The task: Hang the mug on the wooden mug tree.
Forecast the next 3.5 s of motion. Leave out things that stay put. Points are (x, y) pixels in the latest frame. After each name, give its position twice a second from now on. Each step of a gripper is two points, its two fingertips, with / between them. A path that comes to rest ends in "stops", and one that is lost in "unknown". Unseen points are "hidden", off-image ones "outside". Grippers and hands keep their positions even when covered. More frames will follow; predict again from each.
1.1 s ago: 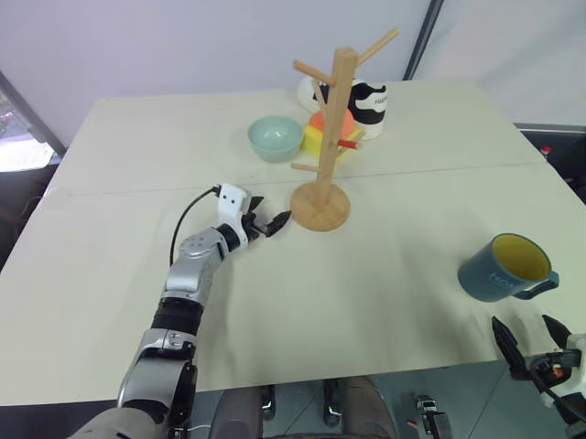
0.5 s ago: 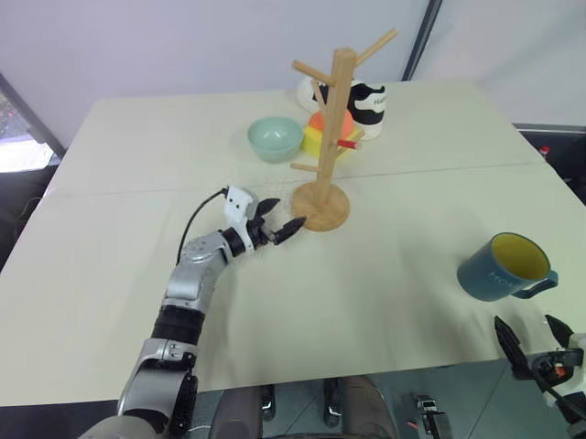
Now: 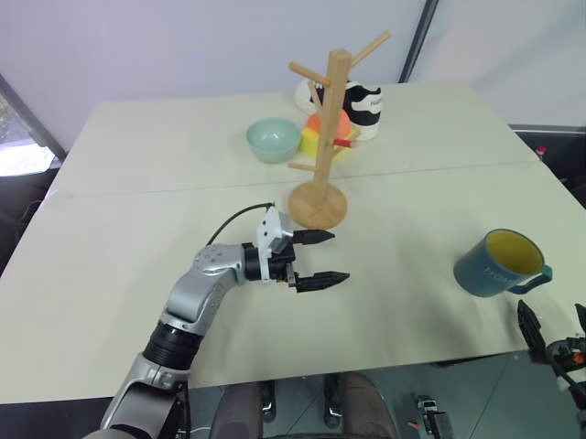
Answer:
blue mug with yellow interior: (504, 266) (504, 266) (499, 264) (463, 253) (392, 216) (359, 186) (344, 172) (337, 168)
left gripper: (335, 236)/(350, 275) (334, 236)/(348, 275) (332, 234)/(348, 274) (314, 219)/(333, 256) (279, 195)/(302, 226) (259, 188)/(285, 217) (257, 185)/(283, 214) (260, 182)/(286, 212)
right gripper: (520, 299)/(576, 303) (519, 289)/(574, 290) (520, 282)/(554, 283) (490, 250)/(498, 246) (413, 189)/(417, 183) (375, 156)/(378, 149) (357, 140)/(359, 134) (349, 137)/(352, 131)

